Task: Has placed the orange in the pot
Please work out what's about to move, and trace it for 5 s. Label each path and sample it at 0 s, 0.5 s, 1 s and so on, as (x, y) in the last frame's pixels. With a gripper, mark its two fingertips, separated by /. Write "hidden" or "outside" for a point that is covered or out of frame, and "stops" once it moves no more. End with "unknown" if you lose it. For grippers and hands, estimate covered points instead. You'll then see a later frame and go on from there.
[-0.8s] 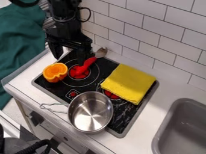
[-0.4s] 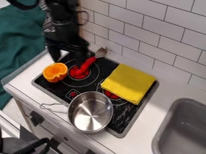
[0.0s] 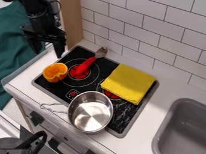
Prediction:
orange half: (55, 73) (55, 73) (56, 74) (56, 75) (57, 69) (58, 60) (63, 62) (73, 78) (83, 95) (86, 104) (88, 110)
steel pot with wire handle: (90, 112) (90, 112) (90, 112) (90, 112) (90, 112) (90, 112) (90, 112) (90, 112) (90, 112) (90, 108) (89, 106)
black robot gripper: (38, 53)/(59, 58) (40, 60)/(60, 65) (42, 67)/(62, 71) (44, 73)/(63, 78) (48, 69)/(66, 74) (51, 62)/(70, 67) (57, 65)/(76, 70) (66, 81)/(87, 87) (75, 98)/(97, 105) (79, 104)/(101, 111) (81, 107)/(103, 114)

